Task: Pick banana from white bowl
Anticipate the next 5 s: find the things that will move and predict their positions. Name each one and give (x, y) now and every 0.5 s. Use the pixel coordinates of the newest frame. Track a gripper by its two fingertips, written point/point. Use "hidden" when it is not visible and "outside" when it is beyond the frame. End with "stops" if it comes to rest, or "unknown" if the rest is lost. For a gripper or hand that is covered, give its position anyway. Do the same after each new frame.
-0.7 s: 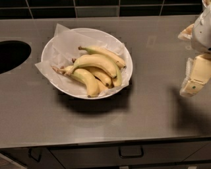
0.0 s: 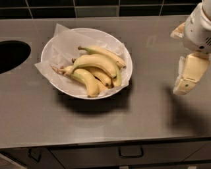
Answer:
robot gripper: (178, 93)/(172, 36) (158, 89)/(152, 37) (138, 85)/(131, 38) (123, 83)/(117, 39) (119, 85)/(113, 43) (114, 87)/(110, 46) (111, 86)/(107, 48) (108, 84)/(105, 48) (105, 81)/(104, 49) (105, 79)/(103, 50) (104, 78)/(104, 50)

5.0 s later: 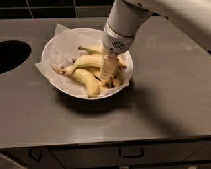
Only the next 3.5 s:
yellow banana: (94, 63) (94, 63) (94, 63) (94, 62) (95, 61) (95, 60) (94, 56) (93, 52)
robot gripper: (104, 78)/(104, 50) (102, 77)/(103, 51) (101, 74)/(103, 52) (101, 71)/(103, 54) (100, 67)/(103, 55) (101, 66)/(103, 56) (100, 61)/(103, 51) (99, 57)/(102, 46)

